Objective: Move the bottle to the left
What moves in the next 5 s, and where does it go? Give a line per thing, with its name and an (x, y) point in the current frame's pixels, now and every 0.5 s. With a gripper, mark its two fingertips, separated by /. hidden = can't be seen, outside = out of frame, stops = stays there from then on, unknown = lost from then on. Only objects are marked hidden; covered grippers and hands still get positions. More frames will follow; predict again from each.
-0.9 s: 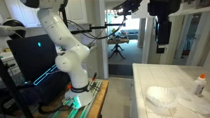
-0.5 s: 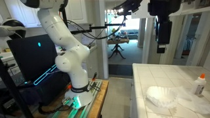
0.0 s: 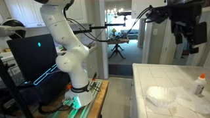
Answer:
white glue bottle with orange cap: (199, 86) (199, 86) (199, 86) (199, 86) (199, 86) (199, 86) (199, 86) (199, 85) (197, 85) (184, 79) (172, 74)
gripper: (193, 53)/(180, 44) (209, 67)/(191, 57) (203, 76)/(186, 66) (200, 83)/(183, 73) (202, 86)/(184, 75) (202, 88)/(186, 77) (201, 86)/(187, 78) (202, 82)/(195, 79) (203, 83)/(198, 80) (196, 76)/(191, 74) (176, 69)/(172, 67)

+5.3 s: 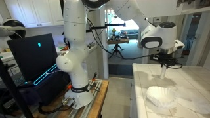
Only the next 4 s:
white glue bottle with orange cap: (163, 70) (156, 67) (154, 62) (152, 60) (151, 61) stops
gripper: (167, 68)/(163, 67) (159, 64)/(155, 63) (156, 59)/(152, 59) (154, 57)/(151, 57) (152, 58)/(149, 58) (153, 58)/(147, 58) (159, 55)/(149, 55) (163, 54)/(151, 54) (168, 44)/(156, 43)

